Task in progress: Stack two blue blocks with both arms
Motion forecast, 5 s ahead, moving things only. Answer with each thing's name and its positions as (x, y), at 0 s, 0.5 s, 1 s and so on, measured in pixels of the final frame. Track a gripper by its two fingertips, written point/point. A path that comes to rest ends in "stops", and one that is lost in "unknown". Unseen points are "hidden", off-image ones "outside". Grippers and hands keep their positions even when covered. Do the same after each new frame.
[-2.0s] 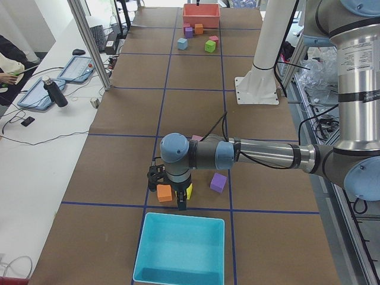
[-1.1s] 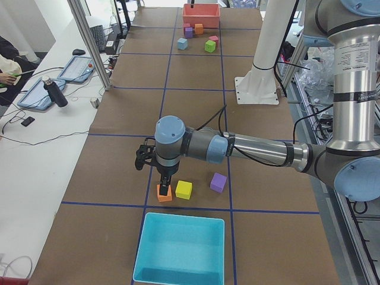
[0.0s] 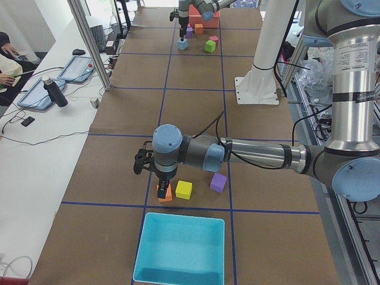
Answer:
light blue block: (182, 44) (182, 44) (182, 44) (179, 45) (177, 46) (182, 63) (185, 72) (189, 80) (191, 86) stops
robot's right gripper: (182, 42)/(184, 36) (182, 44)/(184, 38) (181, 47)/(183, 40) (180, 47)/(182, 42) (176, 50)/(177, 47) (181, 68)/(181, 63) (189, 86)/(189, 81) (191, 89)/(191, 83) (191, 89)/(191, 83) (191, 90)/(191, 84) (187, 84)/(187, 77)

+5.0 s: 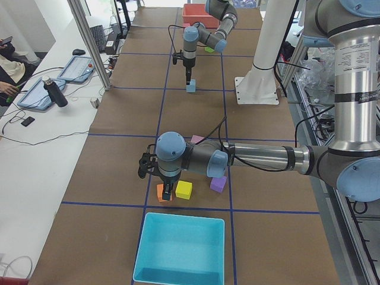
light blue block: hidden hidden hidden (169, 145) (169, 145) (169, 145) (169, 145) (169, 145) (169, 145) (169, 137) (169, 119)
robot's left gripper: (167, 195)/(171, 174) (154, 165)/(160, 146) (150, 141)/(158, 125) (156, 136)/(163, 122) (161, 135)/(169, 123) (158, 141)/(169, 132) (159, 144)/(170, 135) (162, 146)/(174, 137) (164, 150)/(175, 141) (167, 147)/(174, 141) (168, 123)/(172, 116)
robot's right gripper: (188, 86)/(188, 78) (170, 59)/(172, 53) (167, 27)/(166, 21) (181, 7)/(178, 1) (191, 2)/outside stops

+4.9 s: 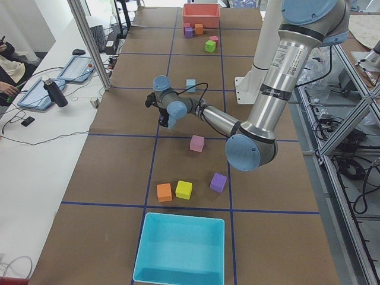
light blue block: (168, 121) (177, 103) (187, 86) (193, 74) (192, 75) (191, 76) stops
robot's left gripper: (167, 125)/(171, 118) (179, 100)/(180, 93) (191, 82)/(190, 76) (194, 80)/(193, 75) (193, 82)/(193, 77) (192, 82)/(191, 77) (190, 83)/(190, 78) (191, 83)/(191, 78) (191, 83)/(190, 78) (191, 83)/(190, 74) (185, 76)/(185, 66)

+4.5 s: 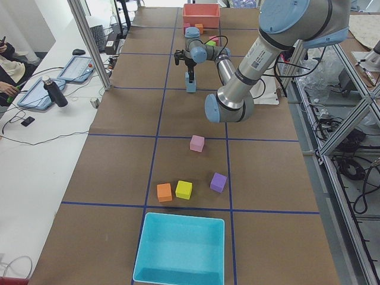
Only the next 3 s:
robot's left gripper: (190, 82)/(190, 73) (184, 76)/(184, 66) (169, 106)/(174, 94) (158, 157)/(168, 143) (167, 202)/(176, 183) (169, 206)/(178, 185) (171, 207)/(179, 187)

